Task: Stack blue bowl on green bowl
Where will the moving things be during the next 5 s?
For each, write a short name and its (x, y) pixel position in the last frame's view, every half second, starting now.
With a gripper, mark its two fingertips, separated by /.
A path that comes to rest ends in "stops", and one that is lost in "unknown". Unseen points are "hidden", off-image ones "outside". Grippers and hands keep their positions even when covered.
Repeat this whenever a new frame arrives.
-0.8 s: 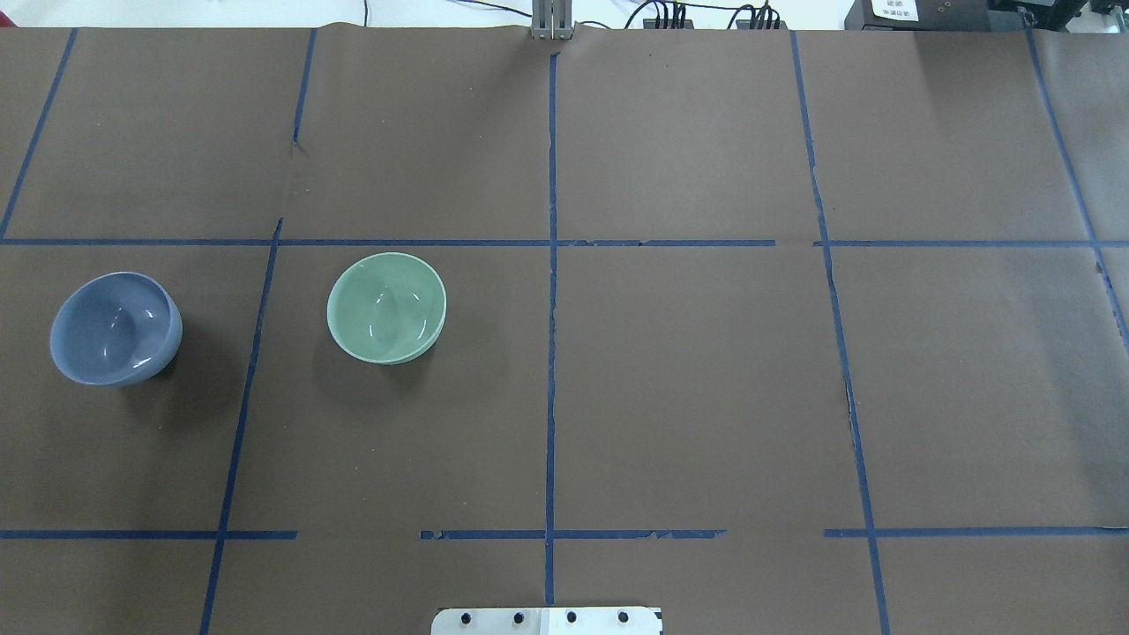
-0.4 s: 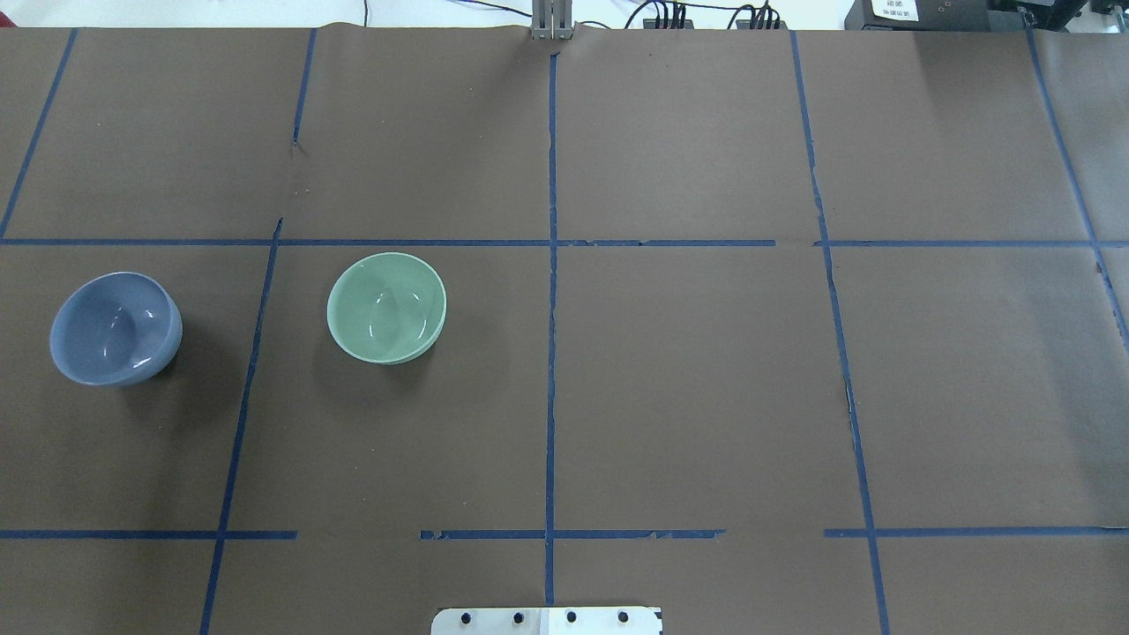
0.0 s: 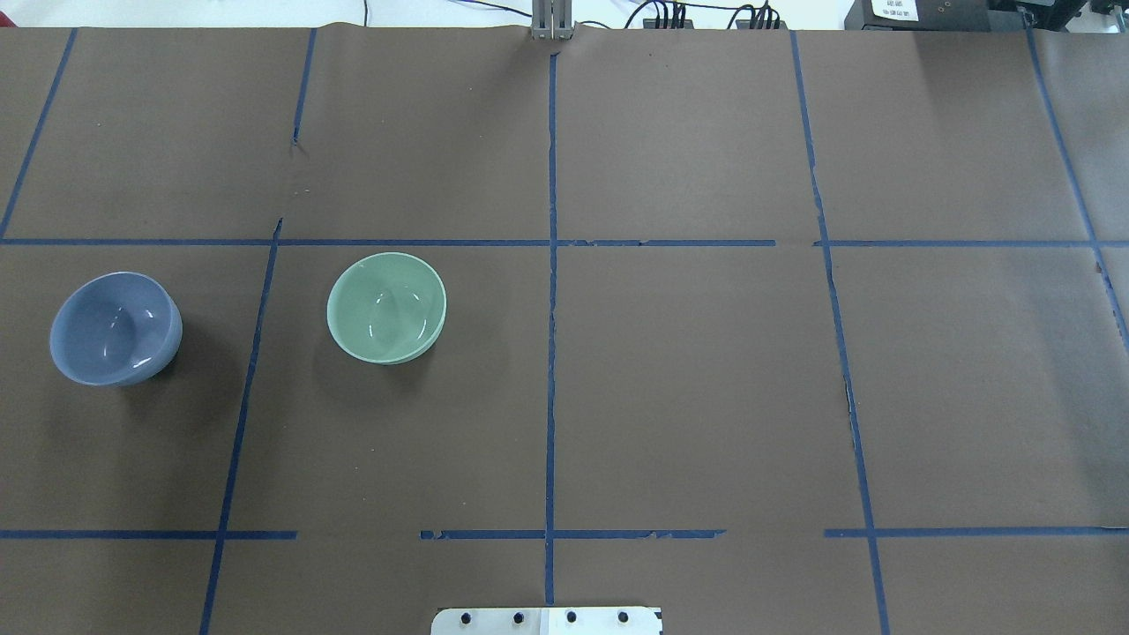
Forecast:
blue bowl: (116, 330) (116, 330) (116, 330) (116, 330) (116, 330) (108, 326) (59, 256) (62, 204) (202, 218) (325, 254) (364, 272)
robot's left gripper: outside outside outside/(25, 306) (24, 333)/(85, 337) (49, 336)/(95, 339) (74, 333)/(77, 333) (8, 266)/(11, 267) outside (137, 224)/(141, 224) (285, 275)/(288, 274) (319, 286)/(322, 286)

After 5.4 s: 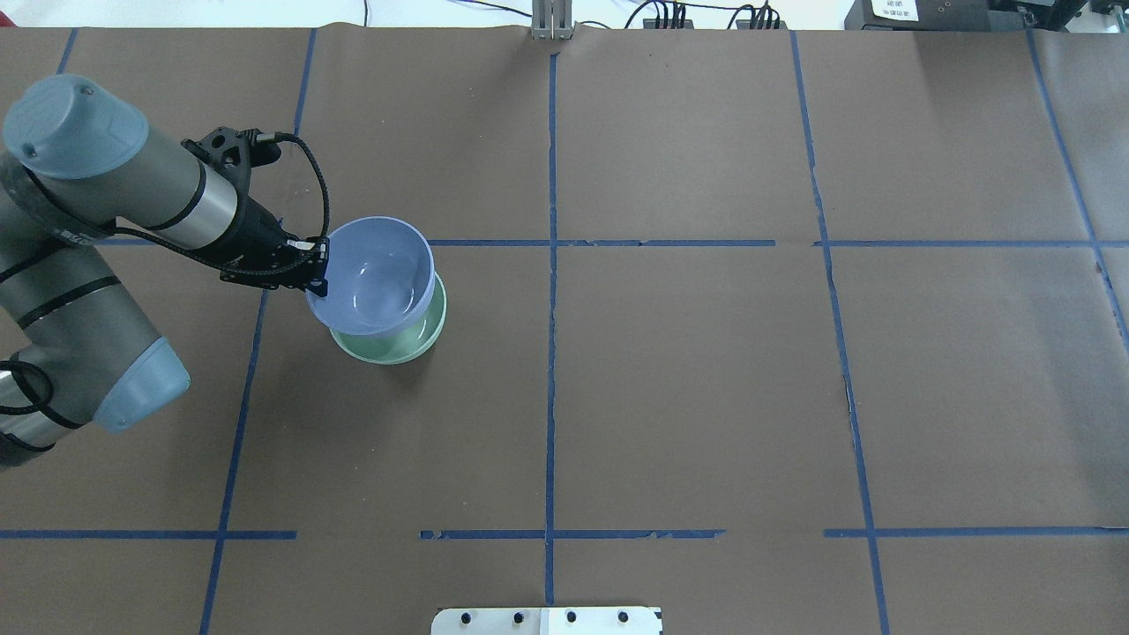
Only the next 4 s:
blue bowl: (370, 279) (383, 301) stops
robot's left gripper: (321, 288)/(324, 287) (315, 289)/(331, 287) (286, 283)/(348, 275) (187, 218)/(249, 223) outside/(9, 206) outside outside outside outside

